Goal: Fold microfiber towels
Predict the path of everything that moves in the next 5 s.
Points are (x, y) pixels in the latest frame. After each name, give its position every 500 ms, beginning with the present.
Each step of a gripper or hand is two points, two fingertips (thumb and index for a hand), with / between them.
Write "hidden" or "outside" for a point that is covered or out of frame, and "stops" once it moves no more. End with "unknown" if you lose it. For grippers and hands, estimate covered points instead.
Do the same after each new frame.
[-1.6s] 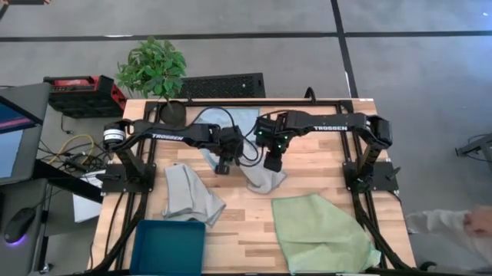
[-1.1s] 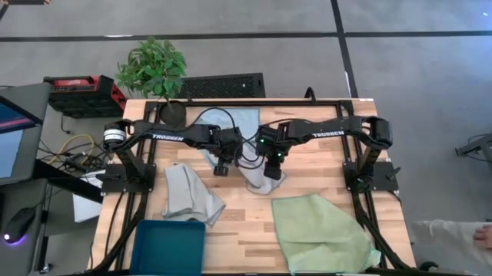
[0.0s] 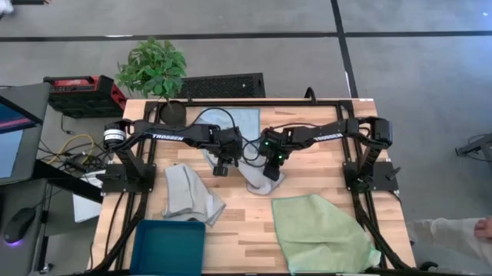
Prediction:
light gray microfiber towel: (258, 169) (257, 169) (257, 169) (260, 161) (264, 138) (270, 139) (266, 153) (261, 163) (261, 166) (259, 169) (256, 169)
hand on the left: (478, 235)/(474, 228) (480, 238)/(477, 231) (483, 240)/(479, 233) (484, 242)/(481, 234) (486, 242)/(482, 234) (487, 242)/(484, 235) (487, 243)/(484, 235) (486, 243)/(483, 235) stops
robot's left gripper: (234, 159)/(234, 159) (233, 159)/(233, 159) (232, 158)/(232, 159) (236, 147)/(236, 148) (241, 122)/(241, 122) (245, 128)/(245, 128) (242, 156)/(242, 156) (240, 168)/(240, 168) (238, 166)/(238, 169) (233, 167)/(233, 174) (232, 167)/(232, 173)
robot's right gripper: (264, 174)/(265, 170) (265, 181)/(266, 177) (266, 176)/(266, 176) (280, 158)/(280, 158) (296, 125)/(296, 125) (301, 131)/(301, 131) (296, 159)/(296, 159) (293, 175)/(293, 175) (294, 179)/(295, 176) (294, 184)/(297, 176) (294, 187)/(297, 178)

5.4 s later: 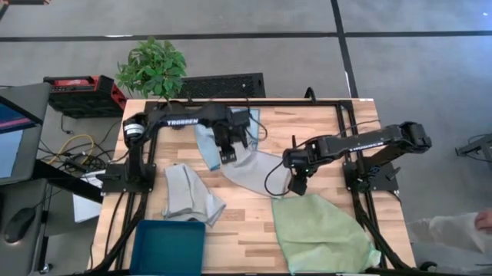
light gray microfiber towel: (254, 169) (254, 169) (254, 169) (254, 169) (253, 166) (252, 168) (254, 172) (258, 176) stops
hand on the left: (480, 231)/(475, 224) (463, 218)/(454, 212) (457, 209)/(447, 205) (460, 210)/(451, 205) (467, 254)/(462, 247) (466, 264)/(460, 257) (464, 250)/(458, 242) (459, 226)/(452, 220) (454, 217)/(445, 212) (449, 216)/(441, 211) (455, 223)/(445, 217)
robot's left gripper: (227, 150)/(228, 156) (217, 151)/(220, 155) (217, 154)/(221, 158) (221, 153)/(224, 157) (221, 141)/(221, 142) (221, 136)/(221, 136) (235, 157)/(235, 157) (243, 177)/(243, 177) (248, 183)/(248, 183) (247, 183)/(246, 185) (246, 184)/(244, 191)
robot's right gripper: (293, 183)/(297, 175) (288, 178)/(292, 170) (287, 178)/(290, 170) (287, 178)/(290, 170) (287, 176)/(290, 168) (286, 174)/(290, 166) (286, 170)/(290, 162) (285, 167)/(290, 159) stops

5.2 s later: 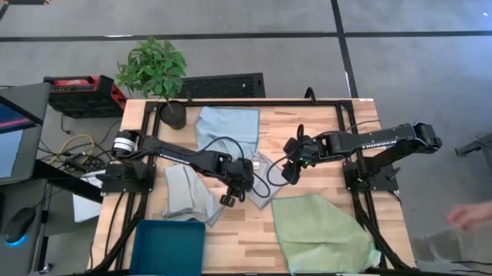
hand on the left: (461, 228)/(449, 222) outside outside (468, 269)/(464, 261) (459, 260)/(452, 254) (447, 250)/(437, 244) (449, 248)/(437, 242) (457, 251)/(445, 244) outside outside (484, 258)/(477, 248)
robot's left gripper: (248, 187)/(246, 194) (245, 173)/(243, 179) (239, 170)/(238, 176) (246, 171)/(245, 177) (257, 172)/(256, 179) (262, 173)/(261, 180) (247, 168)/(246, 174) (249, 168)/(248, 174) (250, 168)/(249, 174) (261, 175)/(259, 181) (267, 177)/(265, 184)

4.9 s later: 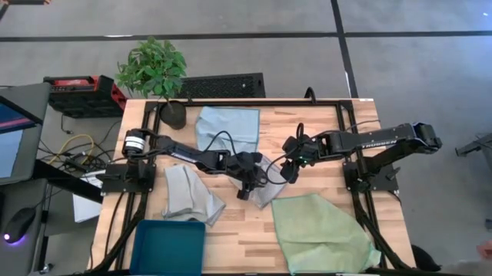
light gray microfiber towel: (258, 179) (258, 179) (258, 179) (257, 179) (257, 179) (250, 179) (217, 189) (186, 203) (173, 221) (171, 237) (172, 245)
robot's left gripper: (267, 180)/(265, 186) (250, 177)/(248, 183) (246, 189)/(243, 195) (248, 186)/(245, 192) (245, 189)/(243, 191) (233, 188)/(233, 189) (208, 189)/(208, 189) (176, 203)/(176, 203) (163, 228)/(163, 228) (162, 258)/(162, 258) (165, 263)/(165, 264)
robot's right gripper: (280, 166)/(285, 157) (280, 166)/(285, 157) (280, 166)/(285, 157) (279, 165)/(284, 157) (279, 165)/(284, 157) (280, 165)/(284, 157) (278, 165)/(283, 157) (276, 165)/(280, 157) (274, 165)/(279, 157) (266, 185)/(265, 176) (266, 197)/(263, 187)

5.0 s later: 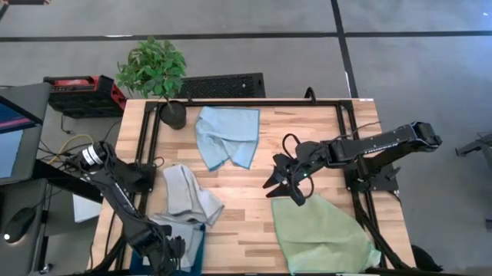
hand on the left: outside outside outside outside outside outside outside outside outside (460, 185)/(450, 179) (449, 177)/(439, 172)
robot's left gripper: (165, 263)/(165, 264) (166, 259)/(166, 266) (165, 231)/(166, 239) (188, 190)/(190, 197) (190, 183)/(192, 189) (190, 183)/(192, 189) (191, 181)/(194, 188) (210, 169)/(213, 175) (240, 158)/(242, 165) (258, 154)/(260, 161) (262, 150)/(264, 156)
robot's right gripper: (266, 197)/(263, 187) (268, 199)/(264, 189) (263, 191)/(260, 180) (246, 180)/(246, 170) (243, 171)/(244, 162) (247, 170)/(248, 161) (253, 164)/(254, 163) (263, 162)/(263, 162) (269, 151)/(269, 151) stops

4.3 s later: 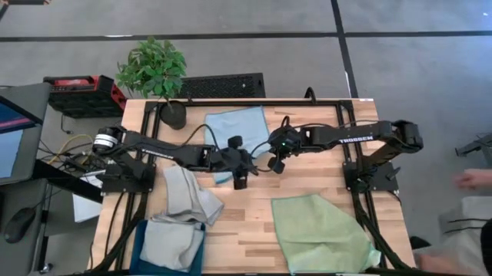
light blue microfiber towel: (235, 140) (236, 140) (236, 140) (237, 140) (238, 140) (239, 140) (244, 136) (255, 127) (255, 107) (254, 122) (251, 146)
hand on the left: (464, 189)/(455, 182) (453, 180)/(444, 175) (442, 172)/(432, 167) (442, 171)/(433, 166) (459, 182)/(451, 176) (476, 193)/(469, 186) (477, 195)/(470, 189) (455, 185)/(445, 182) (450, 184)/(441, 180) (459, 223)/(449, 218) (467, 236)/(459, 228)
robot's left gripper: (257, 158)/(258, 165) (262, 151)/(264, 157) (257, 150)/(259, 156) (242, 162)/(243, 165) (229, 170)/(230, 172) (225, 172)/(226, 174) (222, 171)/(222, 171) (219, 136)/(219, 136) (214, 86)/(214, 86) (216, 126)/(216, 126) (216, 164)/(216, 164)
robot's right gripper: (269, 151)/(269, 151) (270, 151)/(270, 151) (270, 151)/(270, 151) (270, 147)/(270, 147) (273, 145)/(273, 145) (273, 141)/(273, 141) (276, 132)/(276, 132) (289, 107)/(290, 107) (297, 84)/(297, 83) (302, 117)/(302, 116) (297, 151)/(297, 151)

